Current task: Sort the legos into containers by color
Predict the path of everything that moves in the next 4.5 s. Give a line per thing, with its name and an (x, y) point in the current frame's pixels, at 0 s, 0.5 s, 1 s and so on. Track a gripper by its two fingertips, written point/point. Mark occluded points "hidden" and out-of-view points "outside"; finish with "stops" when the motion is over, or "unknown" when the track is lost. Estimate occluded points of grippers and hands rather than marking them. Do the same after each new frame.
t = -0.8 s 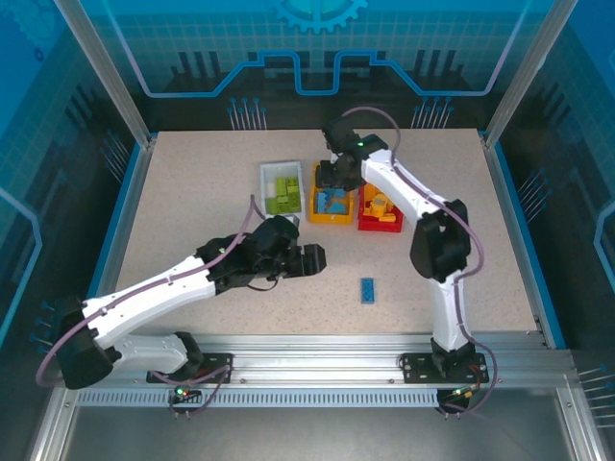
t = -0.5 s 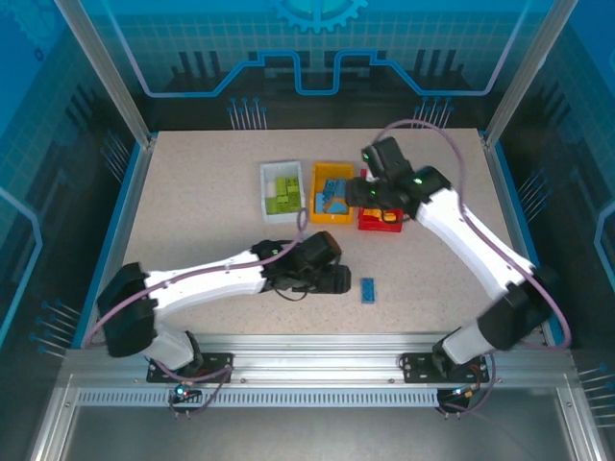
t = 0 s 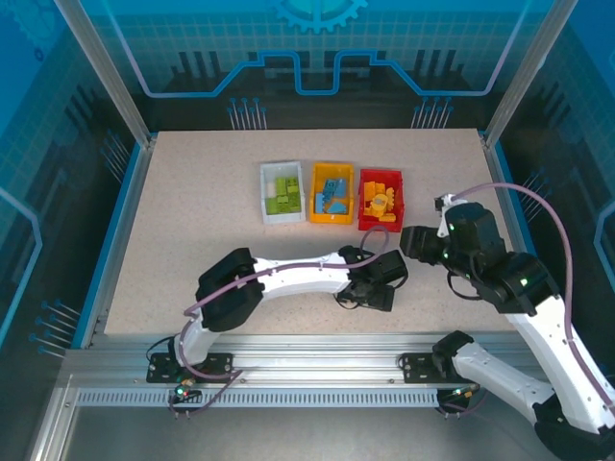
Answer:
robot's left gripper: (352, 297)/(381, 303) (362, 294)/(374, 298) (345, 263)/(355, 266) (326, 206)/(336, 206) (336, 196)/(349, 195) (322, 196)/(343, 194) (243, 198)/(278, 188) (187, 237)/(223, 232) (191, 221)/(224, 217) (192, 216)/(225, 213)
robot's right gripper: (406, 233)/(430, 235) (409, 243)/(432, 245) (395, 247)/(417, 247) (359, 235)/(379, 231) (352, 223)/(373, 221) (356, 214)/(380, 212) (399, 202)/(440, 206) (407, 229)/(442, 229) (408, 217)/(441, 217) (403, 217)/(435, 215)

